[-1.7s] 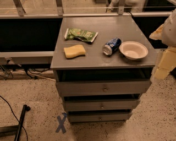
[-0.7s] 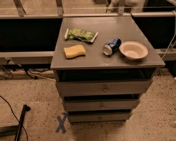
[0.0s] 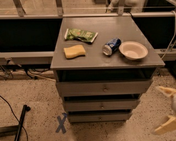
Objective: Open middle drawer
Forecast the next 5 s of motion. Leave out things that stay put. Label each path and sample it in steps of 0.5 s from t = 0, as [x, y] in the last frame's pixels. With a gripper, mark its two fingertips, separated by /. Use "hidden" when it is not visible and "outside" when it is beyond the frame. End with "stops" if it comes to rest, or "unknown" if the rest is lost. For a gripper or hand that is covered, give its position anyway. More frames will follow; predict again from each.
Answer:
robot gripper: [156, 88]/[152, 132] [140, 99]/[141, 139] [137, 101]/[135, 140] [138, 99]/[134, 140] [137, 96]/[133, 135] [134, 94]/[134, 131] [132, 94]/[134, 129] [129, 95]/[132, 129] [126, 96]/[130, 128] [125, 97]/[128, 127] [124, 98]/[127, 126]

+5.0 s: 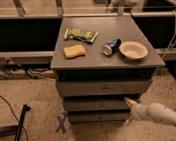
robot gripper: [124, 98]/[127, 126] [123, 96]/[125, 123] [122, 96]/[124, 120] [122, 97]/[122, 116] [121, 98]/[121, 112] [121, 101]/[122, 116] [123, 108]/[124, 122] [124, 109]/[126, 128] [122, 102]/[125, 131] [119, 100]/[121, 127] [118, 100]/[119, 121]

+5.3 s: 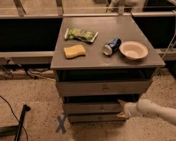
gray wooden drawer: [102, 105] [102, 109] [103, 111] [103, 110] [102, 109] [102, 109] [102, 109] [103, 111] [103, 115] stops
robot gripper: [118, 100]/[117, 115] [119, 108]/[119, 115] [119, 111]/[119, 117] [119, 107]/[119, 119] [120, 101]/[122, 129] [118, 104]/[120, 128] [119, 108]/[120, 127] [121, 112]/[123, 128] [125, 118]/[125, 129] [125, 119]/[127, 132] [124, 116]/[126, 129]

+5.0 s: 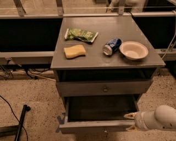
gray wooden drawer: [104, 115] [104, 115] [104, 115] [104, 115] [104, 115] [104, 116] [105, 119] stops
robot gripper: [124, 116]/[126, 129] [123, 113]/[123, 118] [123, 110]/[123, 112] [124, 109]/[124, 111] [125, 112]/[126, 114] [127, 116]/[127, 118] [128, 121]/[128, 124] stops

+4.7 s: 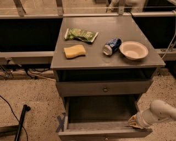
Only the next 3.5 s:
robot gripper: [128, 122]/[129, 124] [128, 122]/[129, 124] [128, 120]/[129, 125] [126, 118]/[128, 125] [123, 115]/[124, 126] [119, 108]/[119, 112] [121, 102]/[122, 117] [124, 97]/[125, 123]

